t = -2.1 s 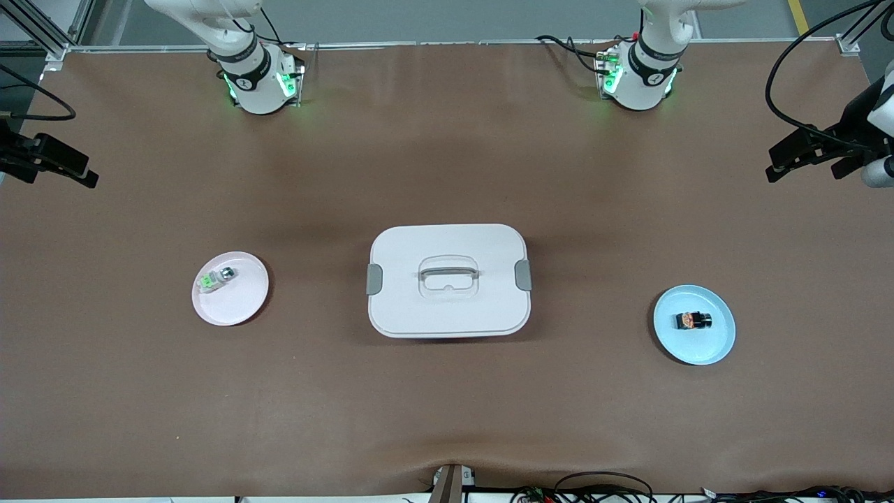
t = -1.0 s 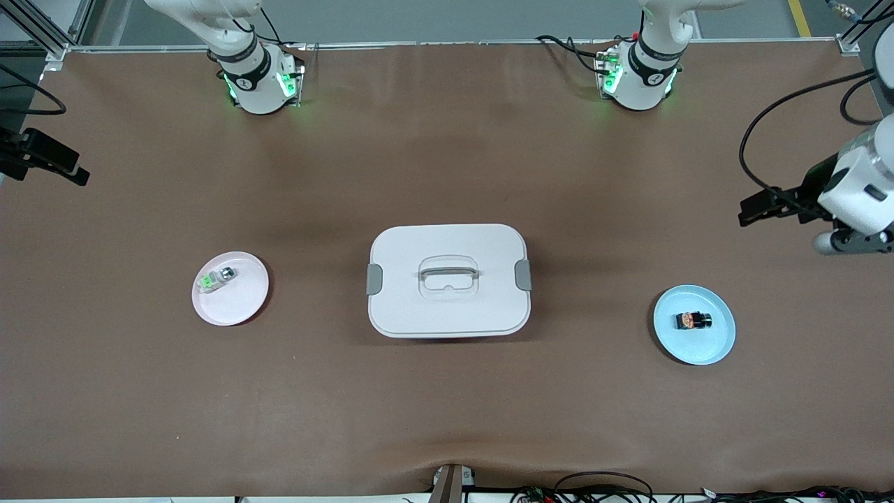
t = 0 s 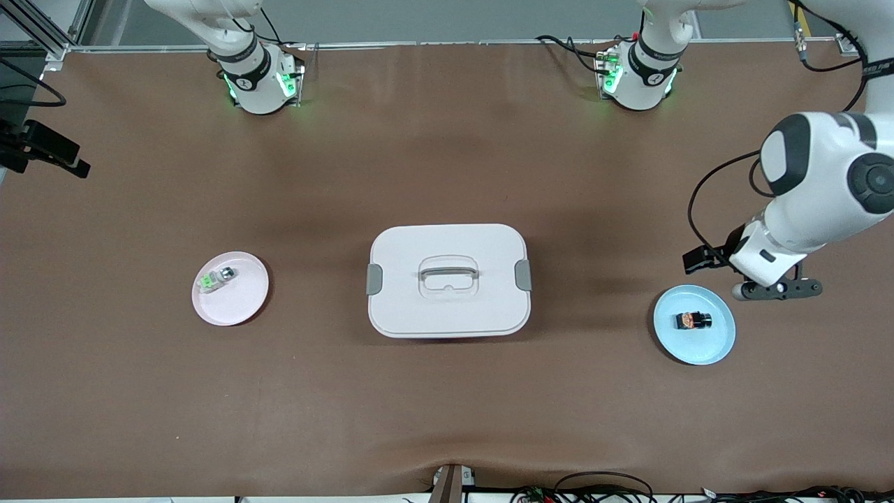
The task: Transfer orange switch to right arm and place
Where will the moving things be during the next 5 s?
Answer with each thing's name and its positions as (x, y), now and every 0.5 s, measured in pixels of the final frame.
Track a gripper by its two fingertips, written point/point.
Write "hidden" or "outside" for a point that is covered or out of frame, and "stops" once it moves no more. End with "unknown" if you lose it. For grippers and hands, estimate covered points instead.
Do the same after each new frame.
orange and black switch: (694, 320) (694, 320) (694, 320) (694, 320) (694, 320) (696, 321) (702, 325) (696, 304) (631, 271) (545, 245) (470, 234)
robot's left gripper: (689, 270)/(733, 268) (682, 295)/(724, 295) (693, 309)/(734, 311) (687, 319)/(726, 319) (679, 322)/(716, 320) (677, 321)/(709, 320) (686, 328)/(715, 327) (686, 307)/(718, 307) (615, 272)/(649, 267) (530, 247)/(560, 235) (457, 238)/(483, 218)
robot's right gripper: (28, 167)/(85, 172) (24, 168)/(83, 172) (31, 177)/(88, 181) (32, 176)/(89, 180) (32, 174)/(88, 178) (32, 174)/(89, 178) (32, 174)/(89, 178) (32, 173)/(89, 178) (34, 174)/(91, 178) (75, 190)/(124, 191) (206, 193)/(233, 197)

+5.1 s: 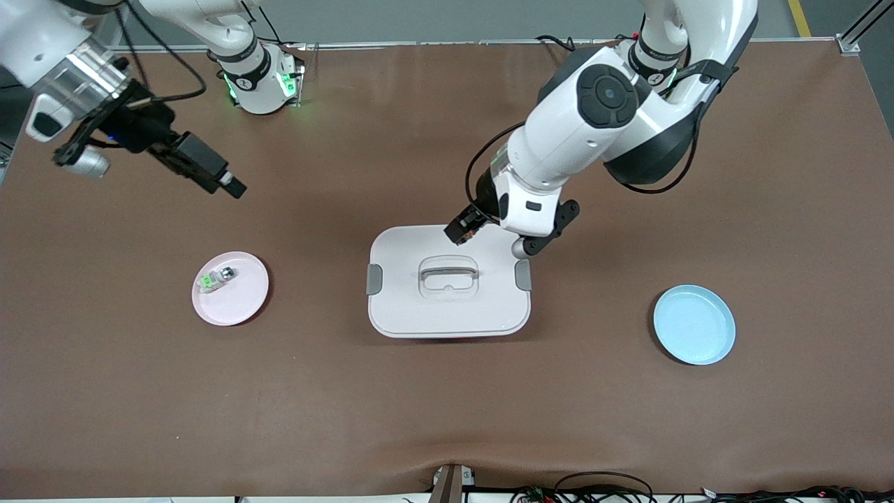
orange and black switch: (462, 233) (438, 216) (423, 208) (421, 215) (420, 217) (420, 218) (421, 220) (422, 222) (421, 224) (405, 230) (373, 239)
robot's left gripper: (453, 236)/(478, 216) (423, 215)/(445, 191) (416, 211)/(438, 187) (415, 217)/(436, 193) (415, 222)/(436, 197) (415, 223)/(436, 198) (413, 222)/(434, 198) (413, 224)/(434, 200) (412, 225)/(434, 199) (429, 245)/(454, 210) (509, 281)/(540, 249)
robot's right gripper: (216, 191)/(240, 195) (304, 181)/(318, 178) (350, 184)/(371, 179) (384, 195)/(408, 189) (399, 211)/(425, 206) (403, 221)/(431, 215) (406, 227)/(430, 221) (417, 226)/(429, 224) (417, 227)/(428, 224) (418, 227)/(430, 224) (383, 244)/(397, 237)

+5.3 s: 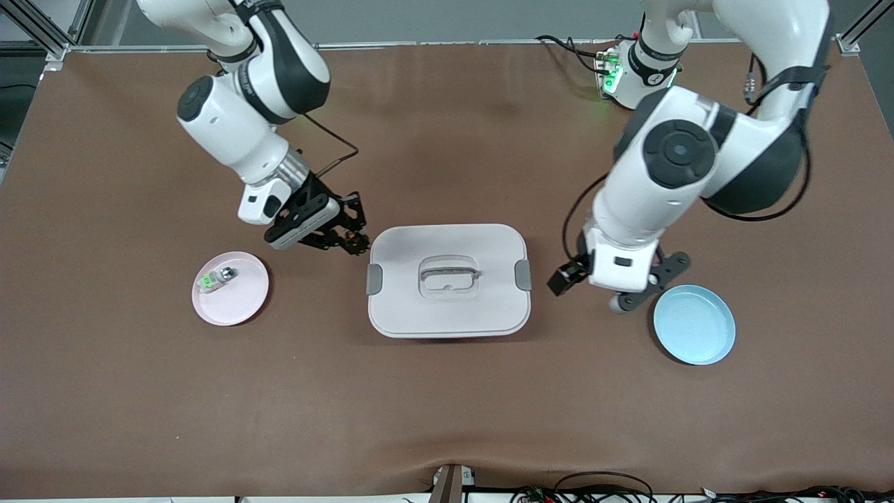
orange and black switch: (356, 243) (257, 238) (209, 233) (215, 253) (233, 279) (240, 286) stops
robot's left gripper: (558, 288)/(596, 260) (677, 283)/(726, 266) (741, 247)/(800, 235) (781, 201)/(842, 194) (773, 182)/(833, 177) (747, 165)/(808, 163) (742, 167)/(802, 166) (741, 172)/(801, 171) stops
robot's right gripper: (354, 251)/(368, 242) (252, 248)/(265, 237) (205, 242)/(213, 227) (220, 256)/(224, 242) (241, 284)/(244, 271) (251, 294)/(254, 281) (246, 301)/(252, 275) (195, 294)/(207, 253) (123, 266)/(151, 225) (104, 237)/(155, 222) (40, 217)/(99, 224)

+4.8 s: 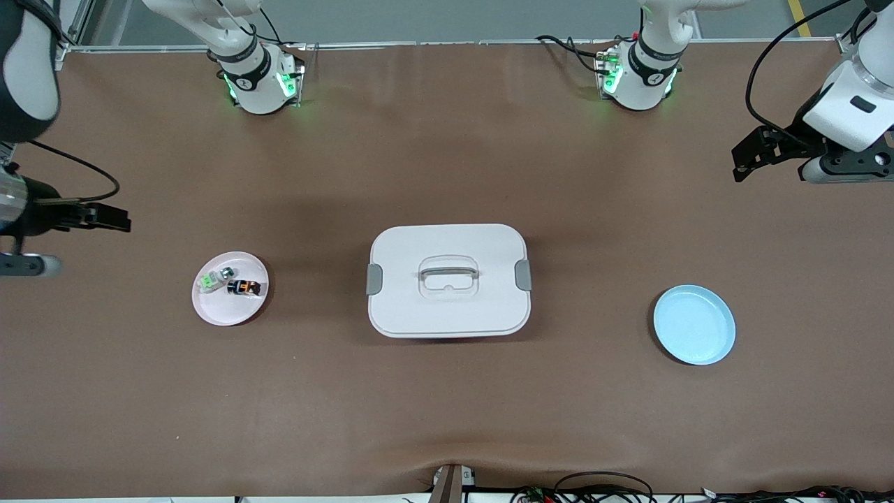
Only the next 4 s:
robot's right gripper: (72, 226)/(128, 226) (10, 213)/(70, 222) (9, 206)/(67, 214) outside/(51, 211) (11, 179)/(65, 187) (29, 175)/(83, 182) (27, 181)/(81, 187) (30, 170)/(86, 176) (29, 170)/(85, 177)

